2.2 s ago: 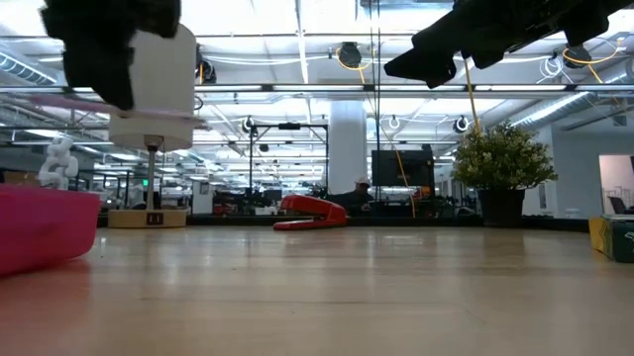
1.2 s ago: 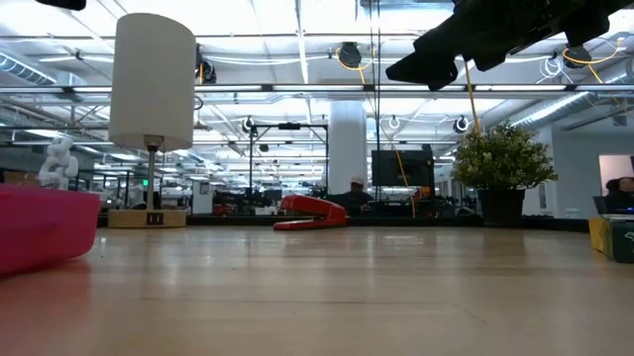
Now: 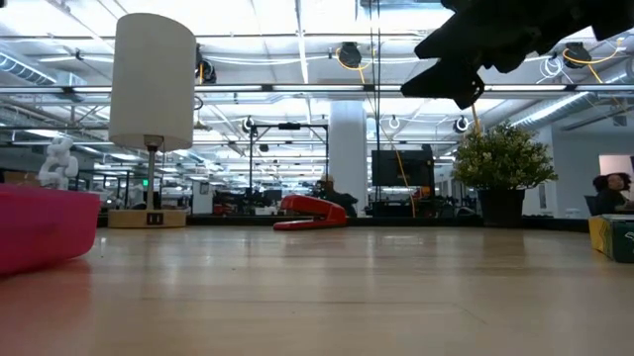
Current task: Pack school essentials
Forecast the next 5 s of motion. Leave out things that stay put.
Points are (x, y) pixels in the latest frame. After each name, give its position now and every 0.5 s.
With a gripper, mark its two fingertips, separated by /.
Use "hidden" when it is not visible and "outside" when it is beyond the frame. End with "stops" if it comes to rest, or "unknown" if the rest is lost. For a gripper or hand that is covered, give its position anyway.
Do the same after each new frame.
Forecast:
yellow and green Crayola crayon box: (616, 238) (616, 238) (616, 238) (617, 234) (623, 211) (624, 214) (620, 238) (618, 236) (609, 215) (578, 130) (512, 31)
robot's left gripper: outside (96, 61)/(61, 69) (179, 61)/(171, 60) (195, 72)/(192, 71) (204, 81)/(202, 80) (204, 80)/(202, 79) (205, 79)/(203, 78) (207, 76)/(205, 75) (211, 72)/(208, 71) (292, 29)/(283, 27) outside
robot's right gripper: (416, 56)/(404, 90) (493, 73)/(471, 111) outside/(559, 131) outside/(576, 180) outside/(582, 216) outside/(592, 215) outside/(601, 223) outside/(599, 243) outside/(592, 236) outside/(546, 161) outside/(459, 65)

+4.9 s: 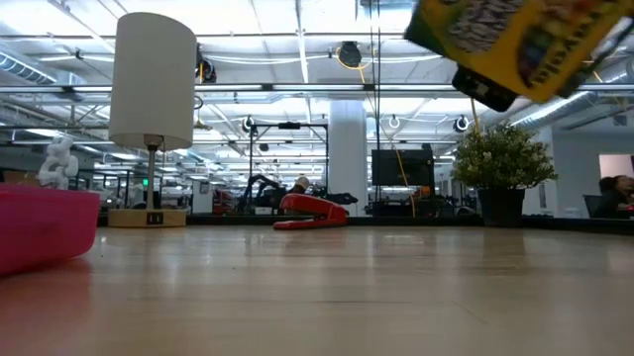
yellow and green Crayola crayon box: (520, 35) (481, 17) (475, 11) (462, 15) (398, 6) hidden hidden hidden (19, 35) (17, 90) (12, 153)
robot's left gripper: outside outside outside outside outside outside outside outside outside outside (2, 185)/outside
robot's right gripper: outside/(481, 68) outside/(442, 53) outside/(444, 32) outside/(422, 37) outside/(416, 5) outside/(434, 50) (496, 1)/(440, 61) (497, 5)/(441, 66) (508, 18)/(449, 77) (517, 7)/(452, 71) (517, 6)/(452, 70)

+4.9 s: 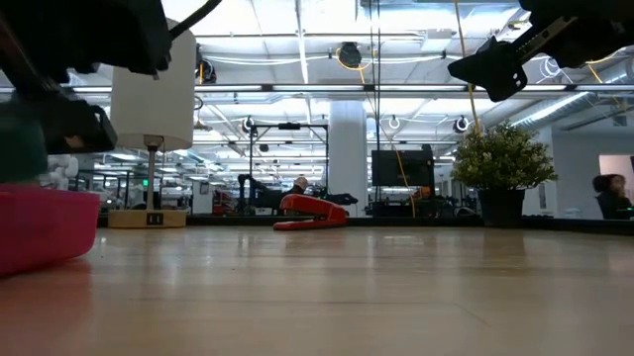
yellow and green Crayola crayon box: (12, 150) (15, 164) (18, 178) stops
robot's left gripper: outside (49, 106)/outside (193, 17)/(171, 3) outside (238, 7)/(237, 5) (234, 75)/(234, 74) (215, 85)/(215, 84) (192, 87)/(192, 87) (191, 84)/(191, 84) (192, 82)/(191, 81) (190, 78)/(190, 78)
robot's right gripper: (517, 6)/(452, 70) (517, 6)/(452, 70) (493, 14)/(442, 61) (458, 30)/(446, 38) (465, 23)/(465, 23) (481, 19)/(481, 19) (495, 55)/(495, 55) (503, 70)/(503, 70) (517, 68)/(517, 68) (522, 60)/(522, 60) (501, 80)/(501, 80)

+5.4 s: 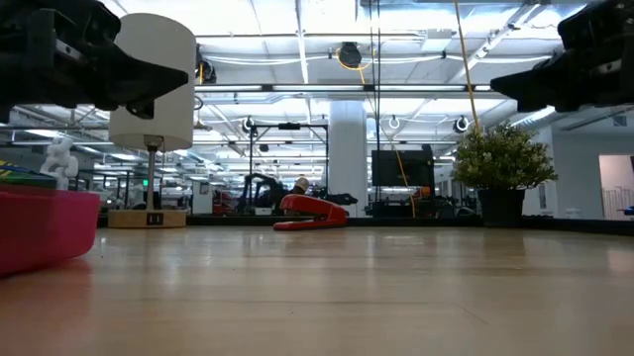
robot's left gripper: (186, 75)/(186, 75) (155, 71)/(155, 71) (127, 47)/(127, 47) (135, 73)/(135, 73) (137, 76)/(137, 76) (148, 83)/(147, 82) stops

